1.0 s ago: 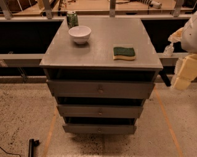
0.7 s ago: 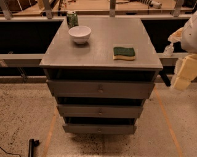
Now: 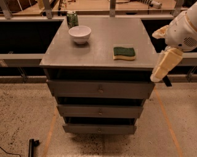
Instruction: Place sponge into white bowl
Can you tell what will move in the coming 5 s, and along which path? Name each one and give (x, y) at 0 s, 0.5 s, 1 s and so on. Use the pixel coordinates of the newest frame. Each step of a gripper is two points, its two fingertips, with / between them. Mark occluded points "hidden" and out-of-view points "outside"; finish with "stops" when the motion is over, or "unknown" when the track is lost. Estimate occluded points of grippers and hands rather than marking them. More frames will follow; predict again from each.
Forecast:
green and yellow sponge: (124, 53) (124, 53) (124, 53) (124, 53) (124, 53) (124, 53) (124, 53) (120, 50) (110, 40) (108, 36) (100, 27)
robot gripper with yellow fingers: (154, 80)/(153, 35) (139, 71)/(139, 35) (129, 61)/(131, 32) (129, 61)/(132, 33) (126, 59)/(130, 34) (123, 59)/(127, 38) (121, 60)/(123, 46) (117, 55)/(118, 43) (107, 45)/(109, 34) (104, 41)/(106, 31) (95, 30)/(98, 22)

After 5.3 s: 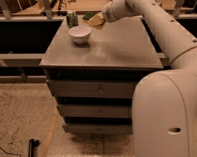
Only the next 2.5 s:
green and yellow sponge: (94, 21) (86, 21) (79, 21) (79, 24) (81, 28) (82, 31)
robot gripper with yellow fingers: (89, 23)/(92, 16) (80, 23)/(83, 16) (73, 24)/(77, 17) (72, 23)/(75, 16) (71, 22)/(76, 15) (70, 21)/(77, 13)

